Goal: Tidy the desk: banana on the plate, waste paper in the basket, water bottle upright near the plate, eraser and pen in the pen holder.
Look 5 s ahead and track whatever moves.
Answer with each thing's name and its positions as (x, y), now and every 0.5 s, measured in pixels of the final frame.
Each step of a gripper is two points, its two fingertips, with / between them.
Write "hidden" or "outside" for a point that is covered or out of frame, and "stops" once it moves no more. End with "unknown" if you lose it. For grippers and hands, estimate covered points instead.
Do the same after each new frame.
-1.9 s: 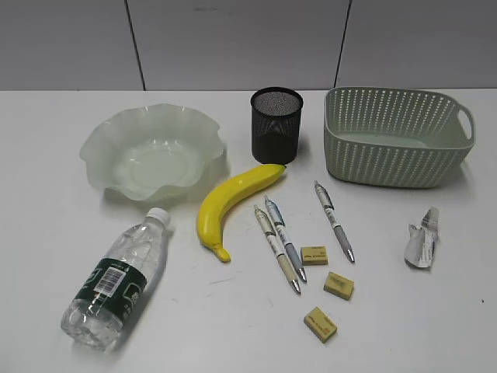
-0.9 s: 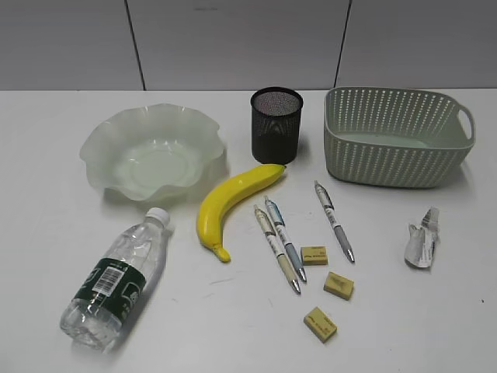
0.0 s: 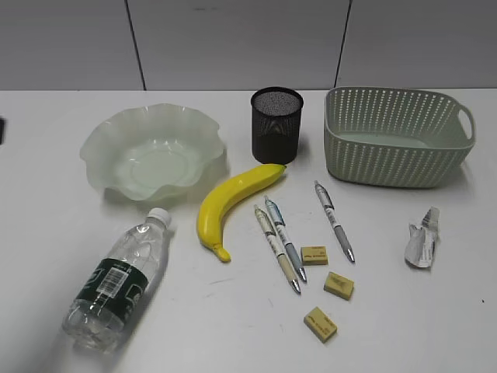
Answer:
yellow banana: (228, 199) (228, 199) (231, 200) (238, 182) (210, 135) (156, 121) (162, 155) stops
beige pen: (277, 249) (277, 249) (277, 249) (281, 258) (286, 269) stops
blue pen: (286, 239) (286, 239) (286, 239) (290, 249) (297, 263) stops
tan eraser: (320, 324) (320, 324) (320, 324) (322, 329) (325, 336) stops
robot's left gripper: outside (183, 180)/(219, 202) (194, 207)/(229, 224) (203, 217)/(223, 227) (179, 112)/(203, 120) (109, 134)/(134, 140) (87, 102)/(120, 110) outside stops
robot's right gripper: outside outside outside outside outside outside outside outside outside outside (414, 227)/(455, 235)

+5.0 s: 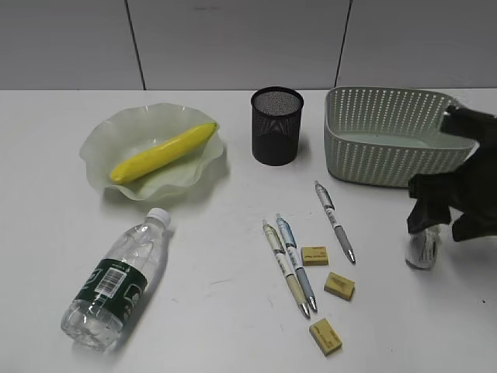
crumpled waste paper: (422, 239) (417, 230) (432, 84) (428, 107) (421, 149) stops
water bottle with green label: (117, 281) (117, 281) (117, 281) (117, 281) (117, 281) (117, 281) (117, 281) (115, 281) (92, 247) (70, 192) (84, 195)
robot's left gripper: outside outside outside outside outside outside (86, 206)/(129, 223) (128, 232)/(166, 246) (118, 211)/(145, 219) (40, 134)/(69, 138) (85, 164)/(110, 168)
robot's right gripper: (414, 227)/(455, 235) (422, 247)/(426, 247) (446, 85)/(449, 85) (421, 89)/(464, 87) outside outside stops

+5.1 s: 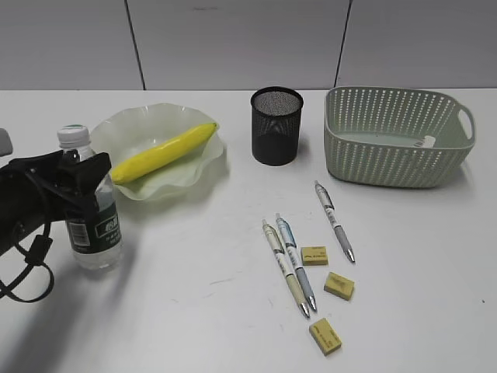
water bottle with green label: (89, 201) (89, 212) (87, 217) stops
grey pen: (335, 221) (335, 221) (335, 221) (335, 221) (335, 221) (335, 221) (335, 221) (326, 200) (303, 121) (282, 58) (282, 94)
robot's left gripper: (90, 164)/(114, 169) (94, 178)/(129, 188) (53, 139)/(95, 153) outside outside stops
robot's right gripper: outside outside outside outside outside (429, 216)/(459, 207) (315, 201)/(340, 194) (315, 212)/(323, 210) outside (266, 65)/(283, 62) (351, 53)/(384, 45)

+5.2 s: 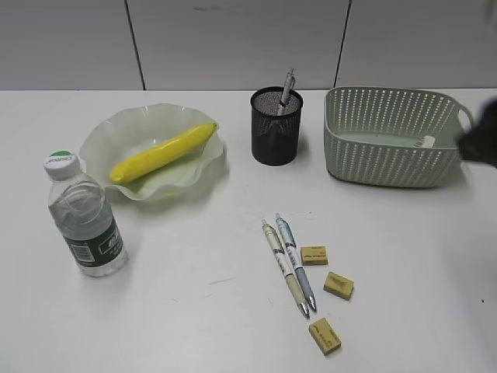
beige pen: (286, 269) (286, 269) (286, 269) (284, 269) (275, 270) (266, 271) (263, 248) (269, 190) (275, 133) (278, 98) (274, 103)
robot's left gripper: outside outside (140, 66)/(162, 75) (251, 192)/(285, 196) (247, 222)/(274, 219) (250, 235)/(276, 233) (258, 232)/(267, 232) (297, 35)/(306, 36) (288, 6)/(293, 6) (279, 21)/(300, 25) outside
robot's right gripper: (477, 156)/outside outside stops

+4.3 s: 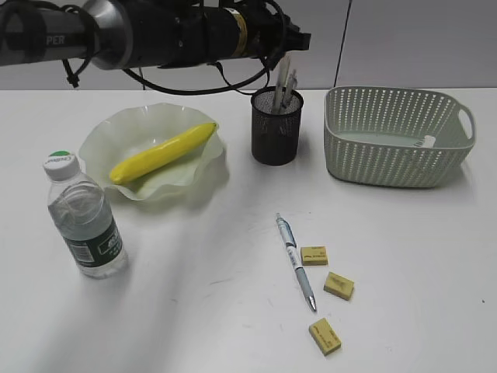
beige pen: (279, 96) (275, 101) (272, 107) (270, 110) (270, 110) (270, 110) (270, 110) (270, 110) hidden (270, 110) (270, 110)
blue pen: (297, 263) (297, 263) (297, 263) (297, 263) (297, 263) (297, 263) (296, 263) (288, 239) (262, 144) (275, 117) (274, 112)
robot's left gripper: (283, 31)/(295, 33) outside outside outside stops
robot's right gripper: outside outside outside outside outside (281, 181)/(305, 174) (270, 234)/(295, 227) (267, 232)/(276, 230) (246, 8)/(258, 7) (271, 33)/(282, 31) (318, 29)/(350, 21)

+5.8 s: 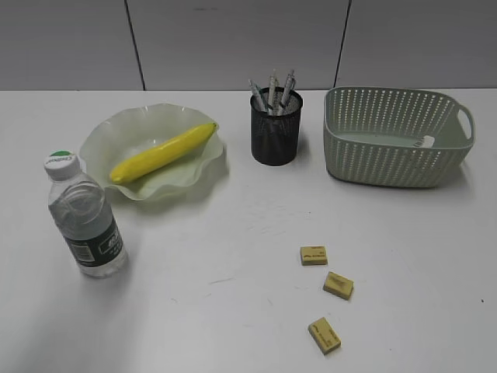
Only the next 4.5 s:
robot's left gripper: outside (258, 190)/(273, 215) (316, 283)/(346, 336) (312, 309)/(339, 357) (321, 314)/(334, 336) (296, 50)/(315, 60) (274, 54)/(294, 63) (262, 45)/(286, 56) (108, 94)/(130, 111) outside

